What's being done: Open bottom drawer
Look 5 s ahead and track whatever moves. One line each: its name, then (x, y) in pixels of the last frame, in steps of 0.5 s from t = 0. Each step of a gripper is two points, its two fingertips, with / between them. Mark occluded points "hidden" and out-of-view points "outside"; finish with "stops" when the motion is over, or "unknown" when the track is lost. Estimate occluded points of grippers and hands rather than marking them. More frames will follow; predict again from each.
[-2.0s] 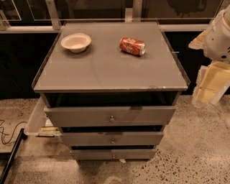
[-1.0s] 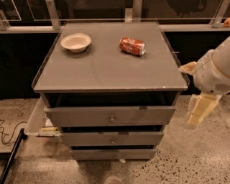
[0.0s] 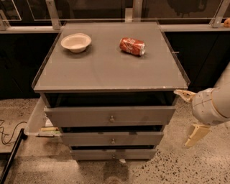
robot gripper with tan fingers: (174, 92)/(186, 147) (165, 99)/(179, 151) (154, 113)/(167, 161) (150, 122)/(161, 168) (146, 131)/(156, 174) (144, 135)/(152, 176) (142, 138)/(148, 177) (143, 142)/(145, 180) (144, 143)/(145, 179) (145, 143)/(144, 178) (144, 144)/(143, 178)

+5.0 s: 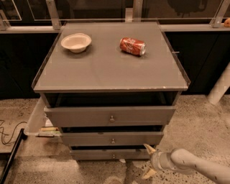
robot gripper with tan fingers: (144, 144)/(143, 178) (142, 146)/(141, 179) (141, 146)/(139, 178) (140, 145)/(137, 174) (139, 145)/(136, 172) (138, 146)/(134, 170) (138, 146)/(135, 169) (136, 146)/(135, 172) (135, 146)/(134, 168) (133, 147)/(131, 162) (132, 150)/(131, 159)

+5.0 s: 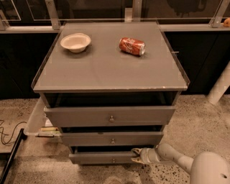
grey drawer with metal knob: (113, 156) (113, 157) (113, 157) (113, 157) (113, 158) (113, 159) (113, 160) (113, 162) stops
robot gripper with tan fingers: (132, 150)/(131, 159) (133, 152)/(132, 161) (133, 152)/(132, 162) (133, 152)/(132, 162) (134, 151)/(134, 169) (136, 152)/(136, 174) (137, 158)/(137, 168) (140, 156)/(141, 180) (141, 155)/(142, 183) (139, 157)/(140, 183) (138, 160)/(138, 183)

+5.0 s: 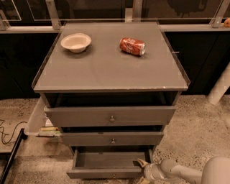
grey drawer with metal knob: (113, 163) (113, 165) (113, 167) (113, 167) (113, 168) (113, 168) (113, 168) (113, 169) (113, 171) stops
robot gripper with tan fingers: (138, 160)/(138, 183) (137, 165)/(135, 180) (137, 172)/(136, 183) (137, 171)/(136, 182) (138, 172)/(137, 183) (138, 172)/(137, 183) (139, 171)/(138, 183) (138, 175)/(137, 183) (138, 178)/(138, 183) (139, 180)/(138, 183) (139, 181)/(138, 183)

